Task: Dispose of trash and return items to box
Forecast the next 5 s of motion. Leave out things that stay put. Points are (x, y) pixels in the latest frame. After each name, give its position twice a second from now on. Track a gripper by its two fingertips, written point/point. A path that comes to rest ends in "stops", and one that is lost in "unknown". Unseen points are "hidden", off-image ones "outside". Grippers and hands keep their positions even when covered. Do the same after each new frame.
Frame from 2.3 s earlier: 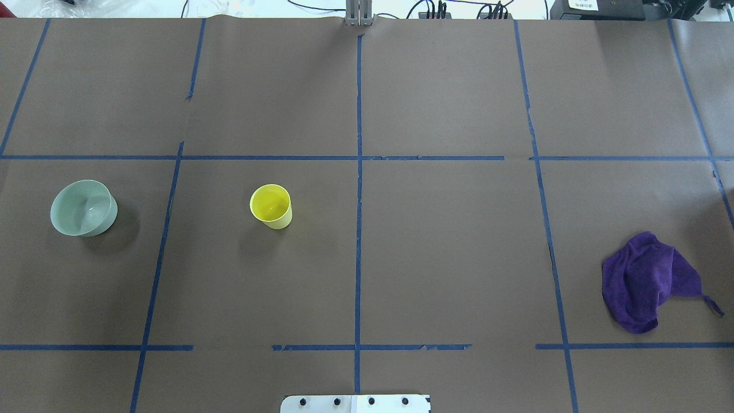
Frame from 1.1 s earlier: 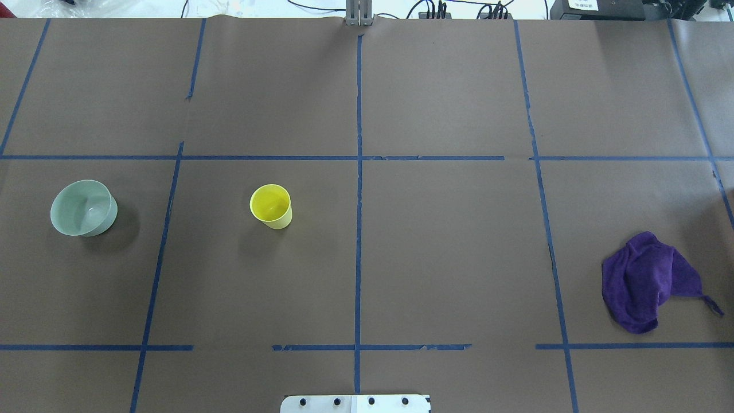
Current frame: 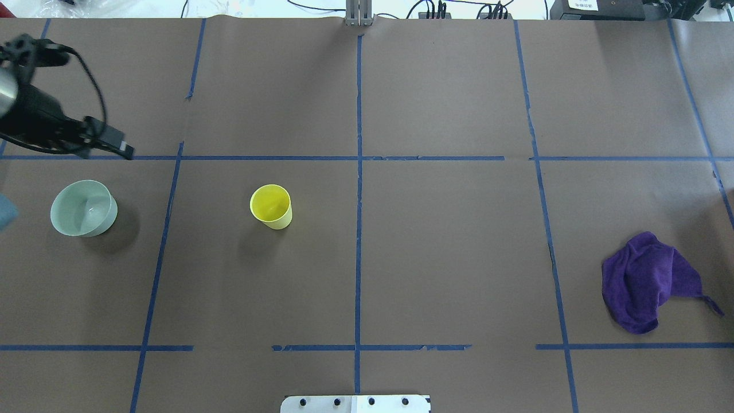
yellow cup: (272, 206) (272, 206) (272, 206) (272, 206) (272, 206) (272, 206) (219, 141) (188, 102) hidden hidden hidden
robot's left gripper: (85, 153)/(125, 155) (200, 203)/(244, 201) (221, 213)/(265, 212) (226, 212)/(269, 211) (232, 211)/(270, 210) (244, 211)/(269, 211) (245, 175)/(246, 175) (71, 91)/(72, 91) outside outside outside

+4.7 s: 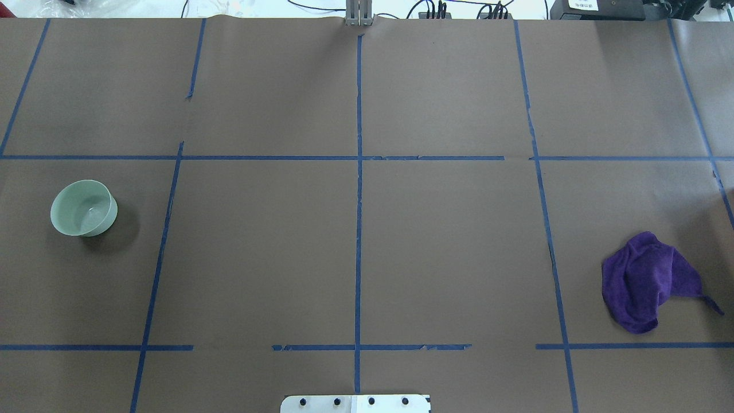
purple cloth: (647, 280) (647, 280) (647, 280) (647, 280) (647, 280) (647, 280) (646, 280) (637, 281) (660, 222) (712, 194) hidden
robot's left gripper: outside outside outside outside outside outside outside outside outside/(28, 174) outside/(33, 192) outside/(40, 195)
robot's right gripper: outside outside outside (709, 184)/outside (671, 228)/(710, 232) (656, 276)/(699, 284) (628, 286)/(671, 294) (635, 280)/(641, 281) (698, 207)/(699, 207) outside outside

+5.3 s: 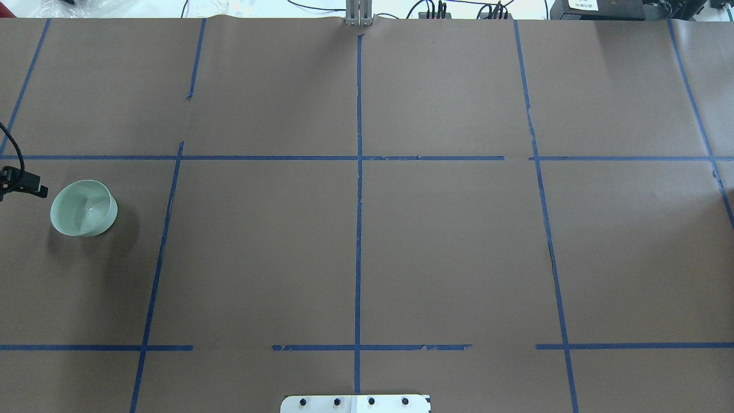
robot's left gripper: (5, 197)/(46, 194) (15, 200)/(55, 197) (41, 212)/(78, 212) (68, 218)/(73, 218) (71, 206)/(73, 206) outside outside outside outside outside outside
robot's right gripper: outside outside outside outside outside (714, 151)/outside (704, 157)/outside stops

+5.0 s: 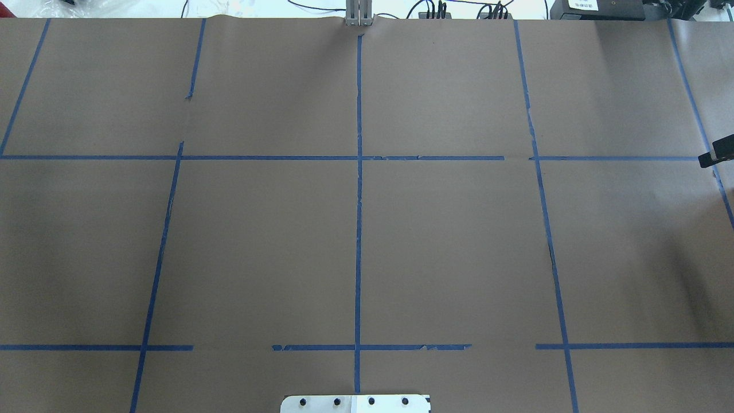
robot's right gripper: (703, 161)/outside (732, 146)/outside outside outside outside outside (726, 160)/outside (733, 152)/outside outside outside outside

